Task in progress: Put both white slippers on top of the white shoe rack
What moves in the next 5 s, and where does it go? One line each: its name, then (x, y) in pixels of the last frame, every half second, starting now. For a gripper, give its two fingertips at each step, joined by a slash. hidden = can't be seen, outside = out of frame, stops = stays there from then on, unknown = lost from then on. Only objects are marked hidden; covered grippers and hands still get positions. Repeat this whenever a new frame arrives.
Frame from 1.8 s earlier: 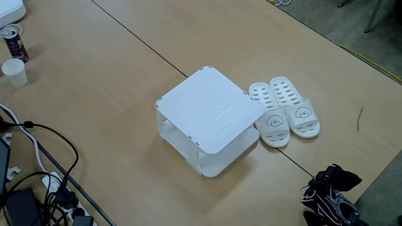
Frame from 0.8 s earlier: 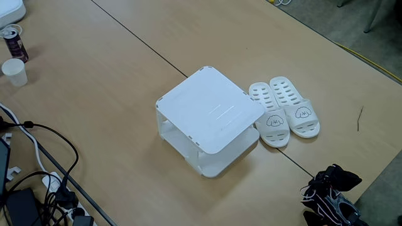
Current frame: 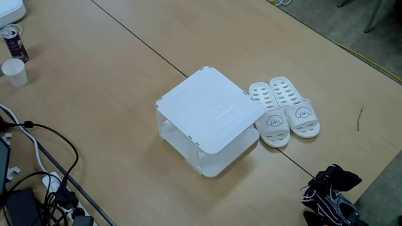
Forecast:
gripper: (360, 176)/(359, 175) (345, 156)/(344, 155) (352, 142)/(351, 142) (333, 133)/(333, 133) (285, 117)/(285, 117) (289, 119)/(288, 119) (281, 126)/(279, 132) (280, 130)/(277, 138) (278, 124)/(275, 133) (277, 116)/(274, 124) (277, 115)/(277, 116)

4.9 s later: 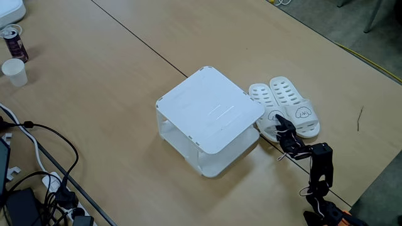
white slipper with dog print: (269, 113) (273, 97) (275, 71) (237, 75) (202, 102) (196, 112) (196, 114) stops
gripper: (277, 115)/(276, 116) (282, 101)/(281, 101) (285, 74)/(284, 75) (248, 80)/(248, 81) (219, 108)/(218, 109) (214, 112)/(214, 113) (215, 105)/(215, 108) (210, 112)/(210, 114) (210, 112)/(210, 115) (212, 110)/(211, 117) (214, 115)/(213, 123)

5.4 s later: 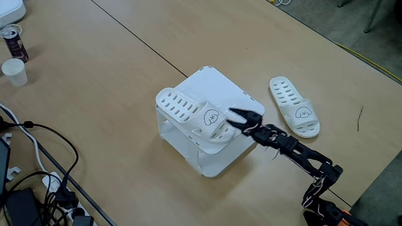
white slipper with dog print: (295, 107) (295, 107) (295, 107) (295, 107) (295, 107) (295, 107) (295, 107) (295, 107) (294, 103) (286, 87) (256, 81)
gripper: (230, 108)/(228, 116) (241, 108)/(241, 108) (231, 119)/(231, 120) (240, 111)/(240, 111) (317, 101)/(316, 104) (314, 117)/(311, 122) (308, 119)/(304, 126) (303, 110)/(300, 117) (304, 109)/(304, 109) (305, 86)/(305, 86) (272, 81)/(272, 82)

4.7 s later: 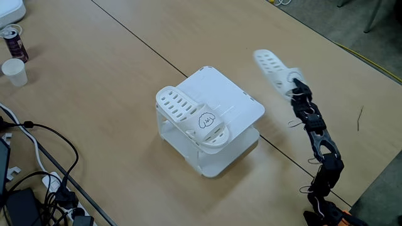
white slipper with dog print: (281, 77) (239, 84) (223, 94) (220, 92) (220, 96) (220, 100) stops
gripper: (294, 79)/(294, 80) (259, 86)/(259, 87) (247, 94)/(246, 95) (243, 93)/(242, 93) (242, 92)/(240, 99) (234, 99)/(232, 107) (240, 101)/(238, 109) (264, 110)/(263, 112) (284, 129)/(283, 129) (336, 152)/(335, 151) (359, 175)/(358, 174)

